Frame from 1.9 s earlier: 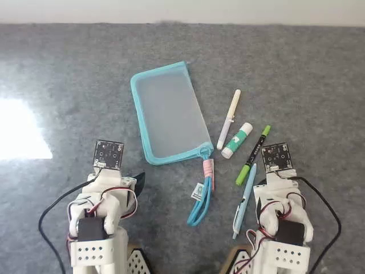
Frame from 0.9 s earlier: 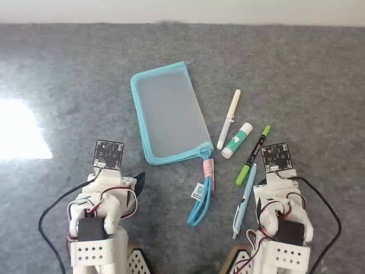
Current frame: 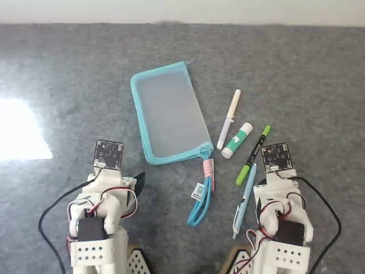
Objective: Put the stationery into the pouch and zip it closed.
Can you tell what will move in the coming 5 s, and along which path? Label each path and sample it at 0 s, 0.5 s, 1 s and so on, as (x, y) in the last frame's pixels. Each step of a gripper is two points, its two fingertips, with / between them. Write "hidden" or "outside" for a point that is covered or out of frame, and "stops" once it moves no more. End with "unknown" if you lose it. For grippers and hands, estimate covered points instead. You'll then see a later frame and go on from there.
right gripper: (265, 179)/(269, 178) (265, 179)/(269, 178) (265, 179)/(269, 178) (255, 180)/(261, 179) (235, 171)/(245, 165) (208, 166)/(225, 155) (198, 169)/(217, 157) (201, 171)/(218, 161) (201, 172)/(217, 162) (201, 172)/(217, 162) (201, 171)/(215, 164)

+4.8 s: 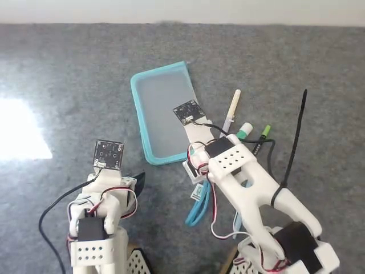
translucent blue zipper pouch: (171, 114) (171, 114) (168, 112) (164, 105) (160, 104) (161, 113) (166, 127) (164, 109) (160, 108) (163, 112) (169, 112)
left gripper: (117, 174)/(144, 172) (117, 174)/(144, 172) (117, 174)/(144, 172) (117, 174)/(144, 172) (113, 172)/(141, 169) (93, 159)/(122, 155) (73, 138)/(112, 133) (92, 103)/(138, 103) (98, 85)/(140, 88) (91, 77)/(134, 81) (85, 75)/(139, 79)
right gripper: (201, 171)/(217, 163) (200, 171)/(212, 165) (197, 165)/(203, 162) (186, 138)/(193, 133) (173, 112)/(182, 106) (159, 91)/(169, 83) (157, 83)/(168, 75) (156, 87)/(168, 78) (150, 100)/(159, 88) (153, 108)/(159, 95) (167, 91)/(174, 79)

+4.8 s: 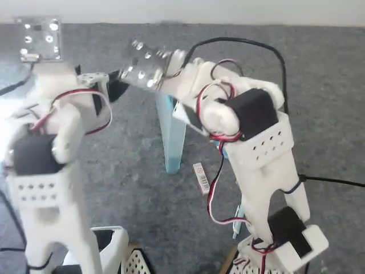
translucent blue zipper pouch: (169, 112) (169, 111) (163, 110) (167, 110) (174, 118) (189, 112) (206, 88) (224, 85) (236, 88) (220, 85) (212, 94)
left gripper: (80, 66)/(132, 70) (93, 89)/(149, 92) (110, 96)/(164, 100) (112, 100)/(165, 99) (105, 106)/(157, 102) (121, 128)/(165, 136) (161, 148)/(193, 166) (189, 154)/(219, 170) (199, 163)/(221, 179) (218, 166)/(232, 183) (203, 138)/(220, 147)
right gripper: (168, 97)/(173, 84) (167, 83)/(176, 72) (163, 83)/(172, 72) (161, 82)/(173, 73) (168, 85)/(182, 75) (182, 76)/(196, 68) (207, 46)/(223, 43) (227, 30)/(244, 31) (233, 27)/(249, 28) (221, 31)/(238, 32) (201, 42)/(218, 42)

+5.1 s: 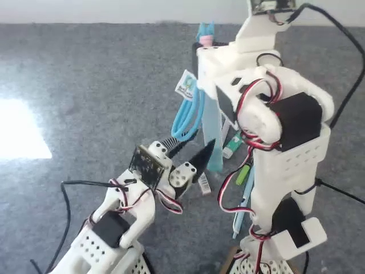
translucent blue zipper pouch: (211, 96) (193, 94) (197, 87) (159, 116) (165, 110) (168, 118) (167, 121) (161, 116) (155, 111) (159, 136) (156, 143)
left gripper: (198, 131)/(216, 139) (184, 130)/(201, 135) (216, 165)/(218, 167) (218, 154)/(222, 158) (177, 126)/(185, 131) (145, 118)/(151, 121) (120, 112)/(125, 113) (106, 107)/(111, 107) (92, 102)/(97, 102) (100, 85)/(105, 85) (87, 74)/(93, 75)
right gripper: (197, 45)/(214, 44) (200, 46)/(216, 45) (180, 51)/(195, 49) (146, 62)/(162, 58) (165, 72)/(181, 66) (155, 114)/(166, 104) (148, 132)/(156, 120) (145, 113)/(153, 101) (142, 94)/(151, 83) (131, 130)/(138, 117) (148, 109)/(157, 98)

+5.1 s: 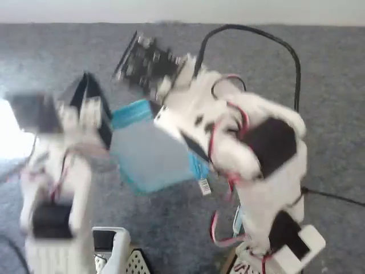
translucent blue zipper pouch: (155, 145) (195, 129) (191, 155) (170, 150) (148, 144) (127, 139) (224, 74) (198, 109) (209, 101) (231, 83) (180, 86)
cream and lavender pen: hidden hidden (229, 119) (229, 119) (229, 119) (229, 119) (229, 119) hidden hidden (222, 123) (222, 123)
left gripper: (85, 72)/(90, 73) (104, 120)/(107, 121) (109, 128)/(112, 130) (83, 102)/(87, 102) (57, 75)/(61, 74) (31, 48)/(36, 46) (38, 65)/(42, 63) (47, 67)/(52, 66) (65, 82)/(70, 81) (87, 99)/(91, 99) (85, 124)/(90, 123)
right gripper: (152, 104)/(160, 94) (200, 82)/(210, 75) (247, 147)/(254, 145) (210, 136)/(217, 131) (172, 126)/(180, 118) (135, 115)/(143, 104) (244, 29)/(258, 22) (165, 101)/(174, 93) (192, 95)/(201, 88) (245, 69)/(257, 64) (185, 57)/(197, 48)

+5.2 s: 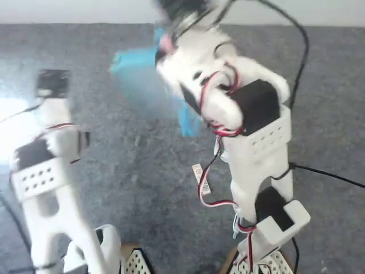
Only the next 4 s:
translucent blue zipper pouch: (160, 87) (170, 90) (180, 93) (184, 99) (185, 107) (184, 112) (178, 111) (178, 113) (178, 115)
left gripper: (85, 134)/(90, 132) (70, 138)/(75, 136) (55, 143)/(60, 141) (62, 145)/(71, 145) (83, 146)/(99, 149) (104, 145)/(128, 151) (119, 136)/(152, 146) (122, 138)/(155, 147) (125, 140)/(157, 149)
right gripper: (161, 52)/(173, 41) (149, 58)/(159, 48) (137, 64)/(146, 55) (145, 84)/(154, 75) (168, 113)/(176, 104) (182, 137)/(190, 128) (165, 143)/(173, 133) (168, 145)/(176, 135) (170, 147)/(179, 137)

